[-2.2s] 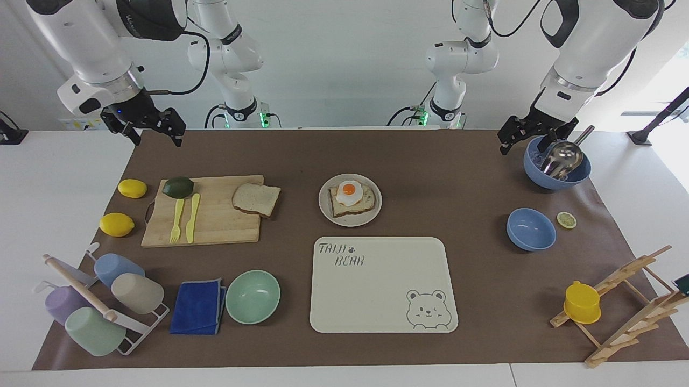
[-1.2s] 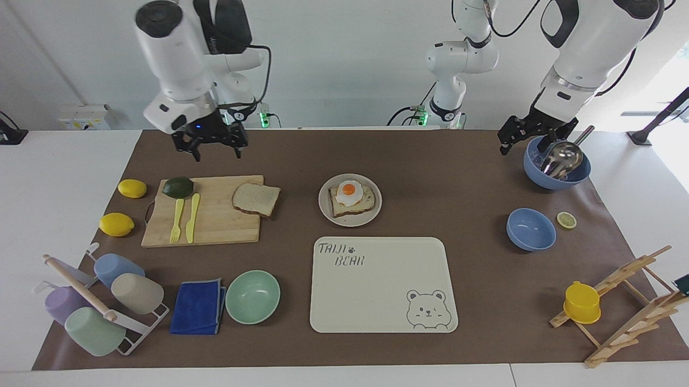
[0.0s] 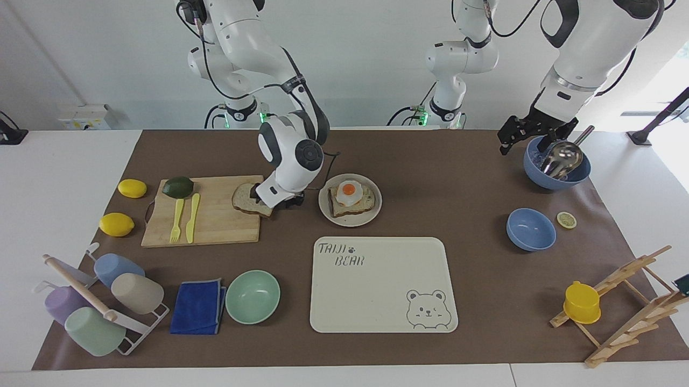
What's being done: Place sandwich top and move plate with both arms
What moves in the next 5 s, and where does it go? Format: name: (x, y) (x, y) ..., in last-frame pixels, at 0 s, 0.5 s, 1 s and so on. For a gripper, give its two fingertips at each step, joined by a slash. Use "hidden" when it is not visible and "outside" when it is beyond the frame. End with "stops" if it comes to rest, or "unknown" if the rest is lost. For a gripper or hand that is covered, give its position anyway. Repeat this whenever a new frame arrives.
plain bread slice: (255, 199) (253, 199) (257, 198) (292, 193) (338, 188) (344, 195) (347, 195) stops
robot's left gripper: (506, 152)/(541, 149) (506, 152)/(541, 149) (506, 152)/(541, 149) (506, 152)/(541, 149) (499, 153)/(533, 150) (494, 155)/(526, 154) (487, 162)/(519, 161) (467, 169)/(497, 170) (414, 180)/(442, 183) (379, 191)/(404, 194) (378, 198)/(394, 200)
robot's right gripper: (258, 201)/(286, 206) (254, 196)/(280, 200) (260, 194)/(268, 195) (303, 182)/(306, 182) (342, 180)/(344, 180) (348, 183)/(351, 183) (342, 184)/(361, 183) (297, 176)/(331, 177) (215, 168)/(253, 170) (166, 153)/(205, 154) (151, 153)/(190, 155)

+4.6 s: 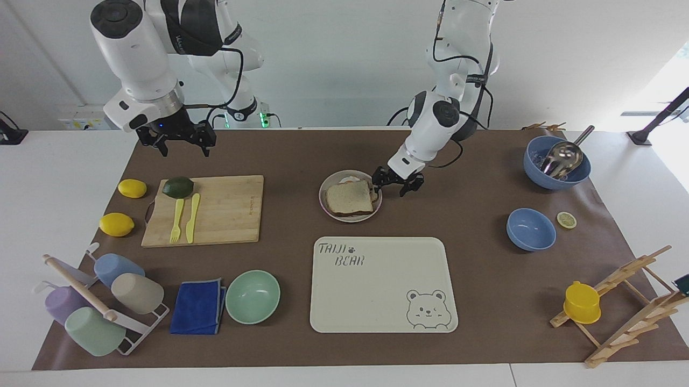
plain bread slice: (350, 197) (350, 197) (351, 198) (352, 201) (364, 211) (386, 251) (395, 287) stops
round beige plate: (350, 196) (350, 196) (351, 197) (353, 199) (363, 208) (383, 247) (392, 282) stops
bread slice with fried egg: (354, 193) (354, 193) (355, 194) (355, 197) (365, 206) (384, 244) (392, 279) stops
robot's left gripper: (377, 192)/(401, 196) (379, 199)/(393, 200) (381, 199)/(389, 200) (381, 199)/(382, 199) (394, 200)/(395, 200) (418, 243)/(419, 243) (427, 275)/(428, 275) (423, 275)/(429, 275) (459, 260)/(486, 257) (506, 183)/(538, 180) (498, 148)/(530, 145)
robot's right gripper: (167, 153)/(206, 154) (150, 153)/(189, 155) (140, 153)/(179, 153) stops

